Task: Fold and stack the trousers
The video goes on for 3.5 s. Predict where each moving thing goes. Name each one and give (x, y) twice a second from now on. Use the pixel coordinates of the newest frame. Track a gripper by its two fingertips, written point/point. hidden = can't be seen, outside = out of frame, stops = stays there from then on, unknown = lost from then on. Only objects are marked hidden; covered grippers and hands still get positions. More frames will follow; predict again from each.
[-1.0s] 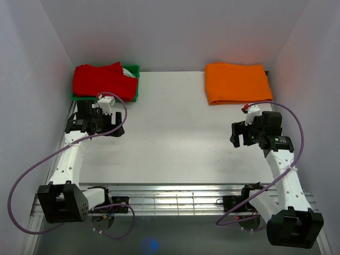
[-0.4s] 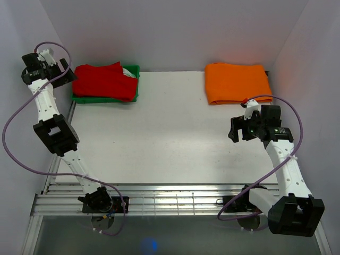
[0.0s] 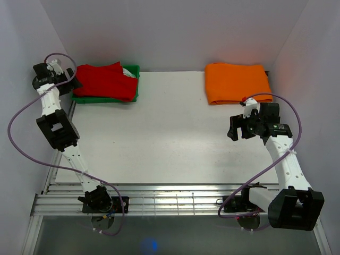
red trousers: (105, 82) (105, 82) (103, 77) (86, 61) (94, 74) (120, 81) (139, 84) (150, 85)
robot's left gripper: (69, 91)/(82, 86) (81, 92)/(89, 87) (85, 73)/(85, 73) (66, 27)/(66, 27) (99, 38)/(99, 38) (134, 26)/(134, 26) (135, 25)/(135, 25) (127, 29)/(127, 29)
robot's right gripper: (228, 134)/(243, 130) (228, 135)/(243, 130) (229, 132)/(244, 127) (229, 129)/(244, 124) (224, 128)/(237, 122) (193, 137)/(201, 124) (181, 129)/(185, 122) (190, 120)/(198, 108)

